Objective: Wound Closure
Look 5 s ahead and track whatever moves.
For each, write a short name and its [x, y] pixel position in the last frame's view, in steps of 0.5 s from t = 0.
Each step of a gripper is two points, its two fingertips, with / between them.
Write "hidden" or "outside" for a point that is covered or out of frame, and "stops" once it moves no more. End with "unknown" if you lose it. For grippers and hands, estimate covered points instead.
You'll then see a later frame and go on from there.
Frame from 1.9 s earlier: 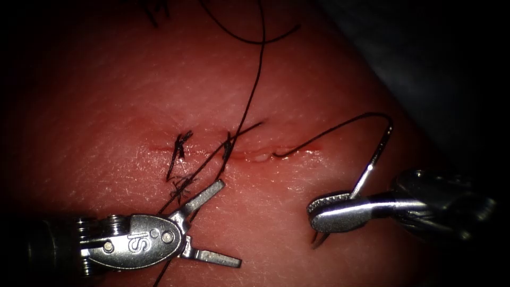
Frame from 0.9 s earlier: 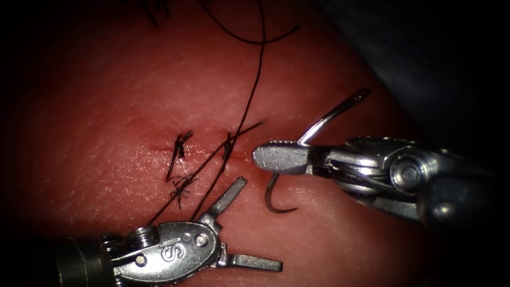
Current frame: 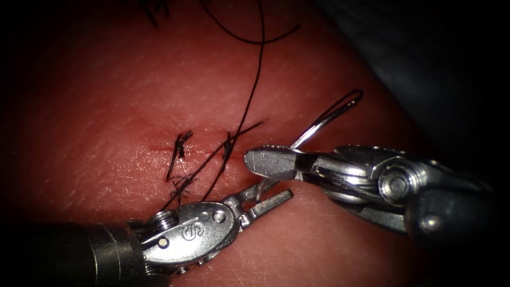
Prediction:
curved suture needle: [296, 148] [263, 135] [234, 114] [221, 64] [201, 48] [198, 117] [233, 193] [250, 202] [257, 203] [261, 201] [265, 196]
black suture thread: [320, 121] [309, 116] [297, 110] [278, 100] [262, 97] [245, 121] [230, 144] [231, 136] [235, 130] [250, 119] [269, 105]
left gripper: [275, 180]/[292, 193] [259, 176]/[271, 189] [237, 157]/[246, 173] [193, 79]/[204, 103] [155, 44]/[166, 76] [160, 111]/[169, 145] [210, 196]/[216, 228] [233, 214]/[236, 243] [247, 218]/[249, 244] [253, 214]/[257, 243] [253, 208]/[258, 244]
right gripper: [245, 155]/[244, 160] [288, 148]/[271, 167] [322, 146]/[297, 174] [329, 166]/[319, 181] [330, 166]/[318, 187] [324, 154]/[299, 196] [329, 175]/[308, 210] [335, 188]/[327, 195] [312, 177]/[309, 172] [288, 175]/[284, 170] [275, 183]/[273, 179]

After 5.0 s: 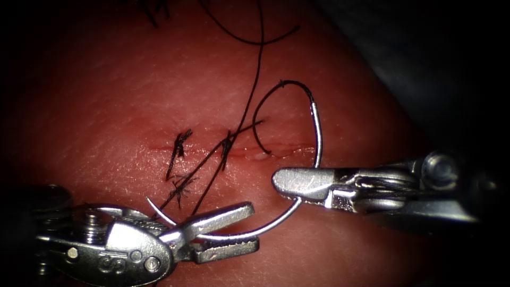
curved suture needle: [265, 196] [285, 179] [292, 176] [300, 180] [293, 169] [289, 176] [284, 187] [282, 199] [283, 186] [293, 179] [305, 177]
black suture thread: [269, 105] [292, 104] [304, 112] [302, 124] [260, 144] [257, 152] [253, 156] [253, 162] [250, 151] [254, 148] [260, 148]
left gripper: [253, 208]/[258, 244] [201, 159]/[227, 286] [218, 125]/[234, 262] [261, 156]/[256, 256] [287, 163]/[267, 243] [296, 199]/[269, 262] [307, 184]/[277, 242] [308, 203]/[294, 254] [311, 212]/[304, 234] [315, 214]/[312, 229] [320, 214]/[320, 229]
right gripper: [275, 183]/[273, 179] [293, 159]/[291, 163] [297, 153]/[295, 167] [301, 156]/[300, 178] [302, 163]/[300, 190] [297, 168]/[298, 195] [293, 179]/[295, 206] [291, 190]/[293, 218] [294, 172]/[296, 199] [312, 165]/[302, 201] [334, 163]/[309, 209]

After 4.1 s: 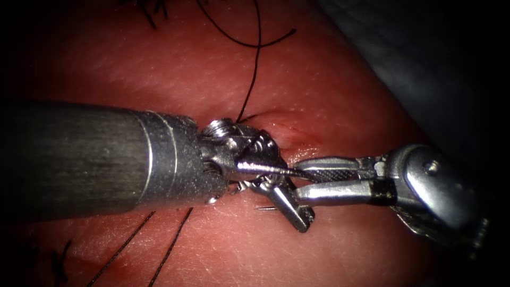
curved suture needle: [284, 182] [296, 179] [308, 176] [318, 177] [323, 191] [322, 189] [321, 187] [323, 194] [327, 220] [280, 269] [220, 271]
black suture thread: [249, 147] [255, 148] [261, 148] [269, 152] [283, 168] [280, 167] [280, 164] [284, 156] [290, 162] [262, 203] [239, 198]
left gripper: [312, 214]/[305, 229] [316, 214]/[313, 229] [321, 214]/[322, 229] [324, 214]/[328, 229] [320, 210]/[327, 223] [320, 211]/[328, 225] [320, 212]/[328, 226] [278, 180]/[342, 264] [212, 203]/[240, 283] [157, 155]/[174, 286] [171, 177]/[182, 282]
right gripper: [295, 167]/[296, 194] [317, 165]/[304, 202] [339, 163]/[311, 211] [357, 157]/[316, 213] [361, 135]/[312, 189] [339, 149]/[311, 181] [328, 146]/[311, 163] [338, 137]/[324, 153] [323, 174]/[315, 195] [301, 285]/[295, 286] [259, 286]/[253, 286]

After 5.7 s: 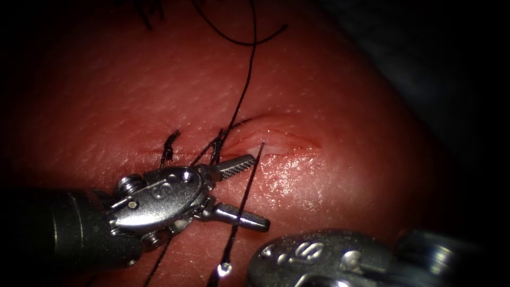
curved suture needle: [220, 279] hidden hidden hidden hidden [343, 271] [343, 235] [344, 175] [333, 126] [301, 118] [280, 137]
black suture thread: [243, 204] [262, 208] [278, 210] [284, 206] [281, 206] [310, 200] [328, 163] [321, 108] [307, 76] [295, 62] [293, 71]
left gripper: [253, 160]/[269, 226] [252, 155]/[263, 188] [250, 150]/[257, 157] [248, 142]/[253, 147] [243, 140]/[245, 145] [244, 152]/[242, 162] [242, 163]/[239, 177] [236, 168]/[233, 184] [233, 174]/[230, 191] stops
right gripper: [243, 286]/[239, 286] [247, 286]/[244, 286] [251, 286]/[247, 286] outside outside [280, 286]/[277, 286] [292, 231]/[290, 237] [312, 138]/[311, 154] [312, 77]/[310, 95] [281, 70]/[272, 87] [258, 86]/[247, 103]

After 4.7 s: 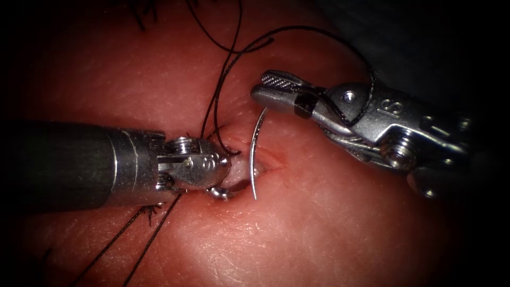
curved suture needle: [285, 124] [277, 146] [269, 167] [277, 171] [269, 165] [269, 150] [271, 145] [277, 140] [268, 144] [257, 138] [257, 134]
black suture thread: [293, 58] [293, 80] [293, 102] [310, 112] [319, 125] [320, 126] [319, 119] [316, 110] [306, 110] [287, 102] [288, 99]
left gripper: [236, 175]/[233, 193] [234, 175]/[232, 193] [233, 175]/[231, 193] [237, 167]/[237, 183] [240, 157]/[247, 189] [255, 155]/[278, 269] [242, 160]/[265, 263] [250, 190]/[255, 214] [254, 188]/[255, 198] [261, 211]/[262, 221] [255, 215]/[256, 223]
right gripper: [263, 76]/[252, 92] [255, 93]/[244, 110] [246, 110]/[237, 128] [253, 118]/[241, 137] [247, 110]/[234, 130] [258, 96]/[248, 113] [261, 93]/[251, 109] [265, 91]/[257, 107] [252, 101]/[246, 117] [235, 100]/[233, 116] [238, 96]/[236, 110]

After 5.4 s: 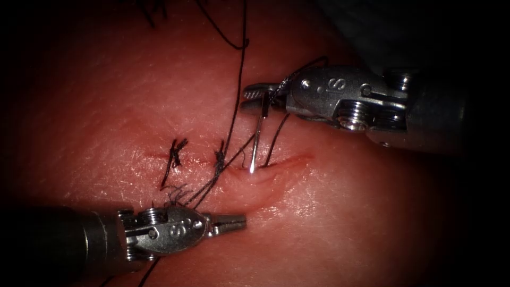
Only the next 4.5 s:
curved suture needle: [259, 132] [263, 140] [276, 142] [257, 151] [251, 137] [245, 131] [246, 126] [244, 127] [239, 137] [250, 137]
black suture thread: [290, 98] [295, 106] [309, 118] [296, 129] [276, 104] [266, 86] [259, 81] [250, 83] [248, 88] [274, 93]
left gripper: [246, 218]/[246, 226] [240, 234]/[240, 242] [241, 240]/[241, 248] [242, 239]/[243, 248] [247, 233]/[248, 241] [249, 228]/[250, 236] [248, 227]/[249, 234] [243, 228]/[244, 236] [240, 233]/[241, 239] [239, 229]/[240, 236]
right gripper: [244, 92]/[241, 106] [247, 105]/[245, 120] [266, 108]/[264, 124] [243, 117]/[241, 134] [229, 118]/[231, 132] [224, 118]/[229, 134] [234, 115]/[240, 131] [238, 126]/[243, 140] [230, 142]/[236, 155] [239, 118]/[243, 161]

